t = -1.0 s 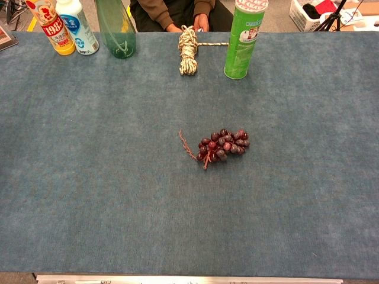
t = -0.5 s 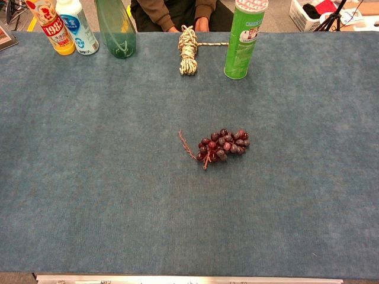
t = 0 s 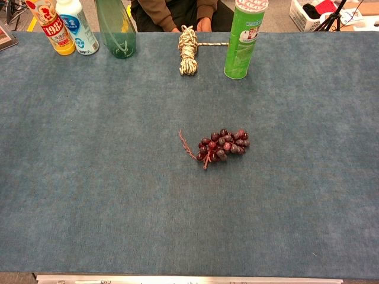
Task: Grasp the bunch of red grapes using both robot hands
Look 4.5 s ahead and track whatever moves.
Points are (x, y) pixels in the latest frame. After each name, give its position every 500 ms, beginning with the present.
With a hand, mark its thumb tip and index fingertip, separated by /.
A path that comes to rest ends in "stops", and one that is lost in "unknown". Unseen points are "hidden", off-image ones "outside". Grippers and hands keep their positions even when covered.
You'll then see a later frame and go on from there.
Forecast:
left robot hand: outside outside (30, 96)/(24, 0) (80, 115)/(99, 10) (116, 104)/(152, 19) (170, 116)/(201, 40) (193, 114)/(220, 44) (194, 99)/(223, 38) (190, 104)/(221, 31) (188, 101)/(218, 23)
right robot hand: outside (310, 120)/(345, 127) (256, 124)/(297, 138) (240, 133)/(279, 145) (230, 136)/(268, 149) (225, 139)/(262, 150) (217, 142)/(252, 153) (201, 144)/(236, 154) (195, 143)/(230, 153) (187, 143)/(223, 154)

